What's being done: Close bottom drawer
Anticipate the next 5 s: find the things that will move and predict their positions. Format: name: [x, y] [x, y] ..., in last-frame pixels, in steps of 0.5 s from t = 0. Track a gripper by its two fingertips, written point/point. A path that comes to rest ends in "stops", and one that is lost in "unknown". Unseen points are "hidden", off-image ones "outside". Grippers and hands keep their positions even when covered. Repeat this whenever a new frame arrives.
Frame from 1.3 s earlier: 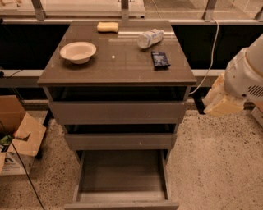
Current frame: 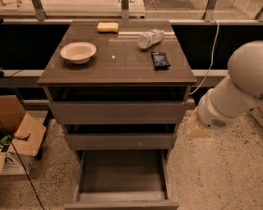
robot gripper with yellow fingers: [187, 135]/[186, 126] [178, 148]/[177, 140] [175, 154]/[174, 146] [172, 157]/[171, 149] [168, 165]/[167, 158] [165, 172]/[165, 165] [165, 176]/[165, 168] [164, 180]/[165, 173] [164, 185]/[165, 178] [164, 190]/[165, 183] [162, 194]/[164, 187]

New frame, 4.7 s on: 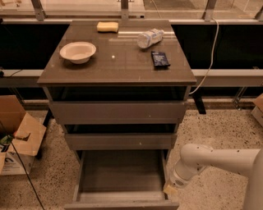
robot gripper with yellow fingers: [164, 191]/[165, 184] [162, 195]/[163, 188] [160, 200]/[162, 193] [160, 205]/[161, 198] [159, 208]/[160, 204] [159, 208]/[160, 206] stops

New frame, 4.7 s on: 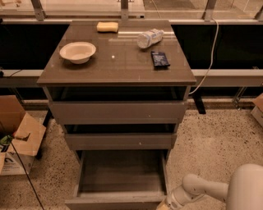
grey bottom drawer: [122, 178] [122, 178] [122, 178] [122, 176] [122, 170] [122, 166] [122, 162] [122, 162] [122, 162] [122, 160] [122, 157]
robot gripper with yellow fingers: [157, 208]/[159, 205] [157, 208]/[159, 205] [156, 208]/[159, 205] [155, 208]/[159, 201] [155, 208]/[162, 192] [152, 208]/[159, 187] [149, 205]/[156, 183] [147, 196]/[151, 184] [148, 186]/[149, 183] [148, 179]/[149, 176] [147, 173]/[148, 170]

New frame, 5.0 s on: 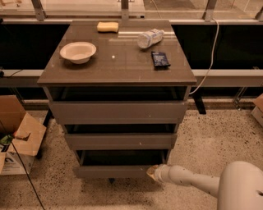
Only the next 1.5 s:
robot gripper with yellow fingers: [147, 173]/[148, 170] [146, 170]/[147, 167] [145, 169]/[146, 167] [142, 174]/[146, 165]

